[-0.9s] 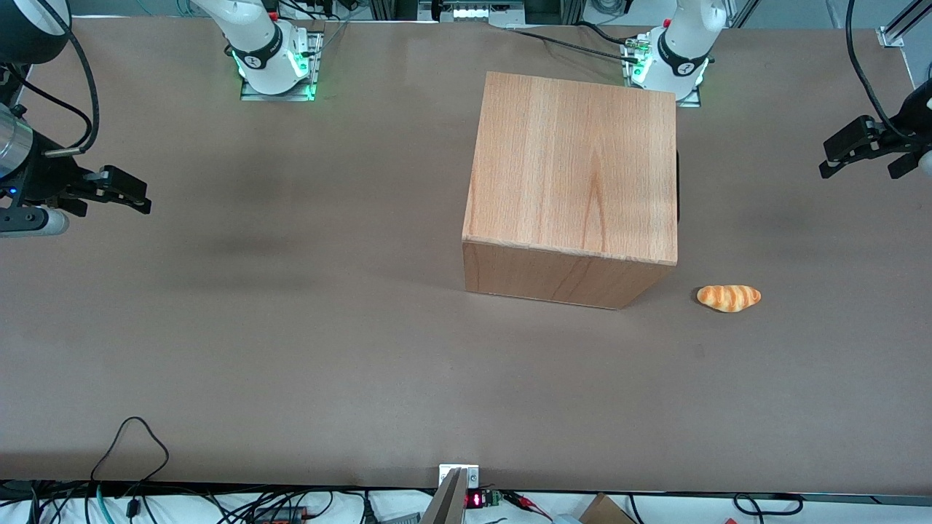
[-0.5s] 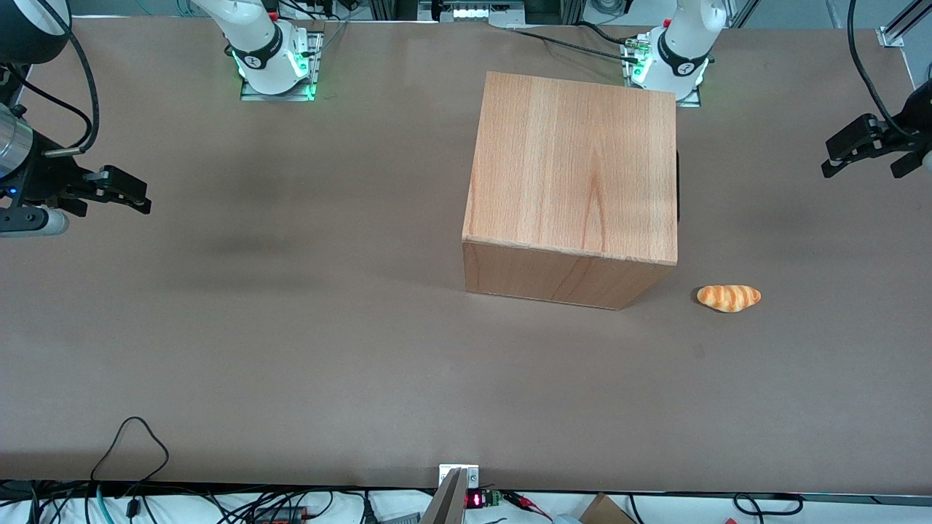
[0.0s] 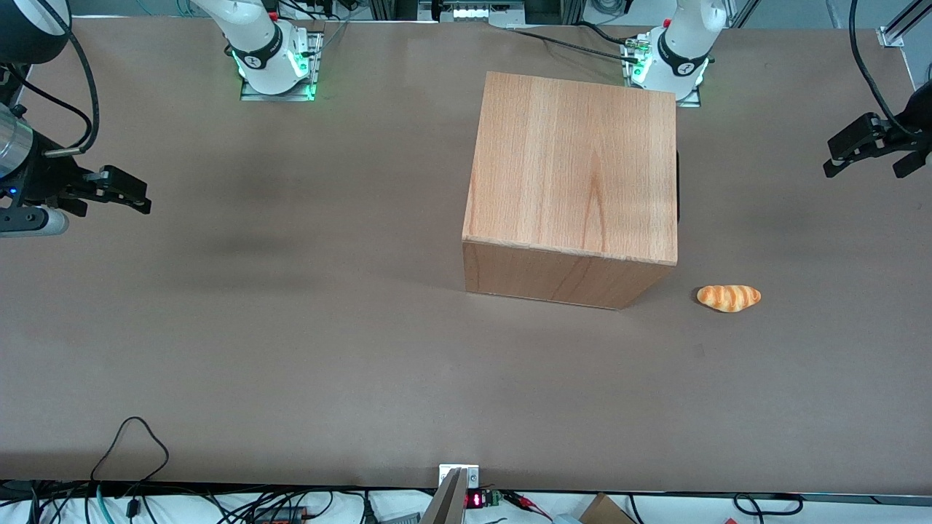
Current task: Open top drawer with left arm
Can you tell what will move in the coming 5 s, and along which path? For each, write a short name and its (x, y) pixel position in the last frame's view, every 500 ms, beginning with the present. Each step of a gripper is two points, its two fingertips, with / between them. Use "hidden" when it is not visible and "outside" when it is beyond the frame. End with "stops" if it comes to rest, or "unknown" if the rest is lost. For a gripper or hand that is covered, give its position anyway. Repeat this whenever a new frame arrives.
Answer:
wooden top drawer: (601, 195) (601, 195) (601, 195) (601, 195) (601, 195) (601, 195) (601, 195) (601, 195) (604, 195) (608, 195) (633, 197)
right gripper: (827, 176)/(824, 166) (802, 183)/(799, 173) (757, 195)/(756, 185) (711, 207)/(709, 198) (688, 209)/(687, 200) (674, 213)/(674, 204) (674, 215)/(674, 206) (674, 216)/(674, 208) (676, 217)/(676, 209) (680, 218)/(680, 209) (704, 220)/(704, 213)

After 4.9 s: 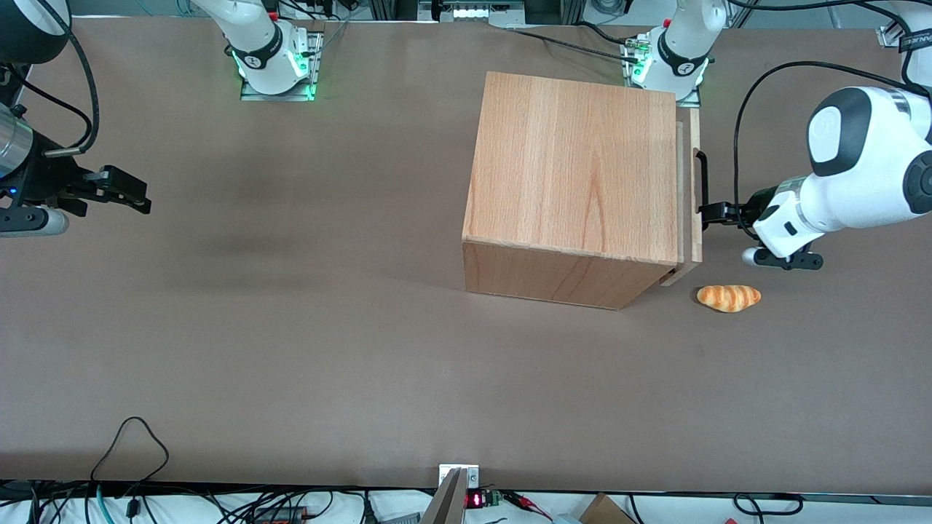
wooden top drawer: (629, 196) (655, 199) (680, 201) (701, 202) (713, 203) (724, 204) stops
right gripper: (700, 220)/(700, 213) (728, 221)/(728, 214) (754, 223)/(754, 215) (777, 224)/(777, 217) (790, 226)/(790, 220) (804, 227)/(804, 221) (829, 226)/(828, 219) (854, 226)/(852, 217) (851, 219)/(850, 209) (839, 209)/(837, 198) (833, 201)/(832, 190)

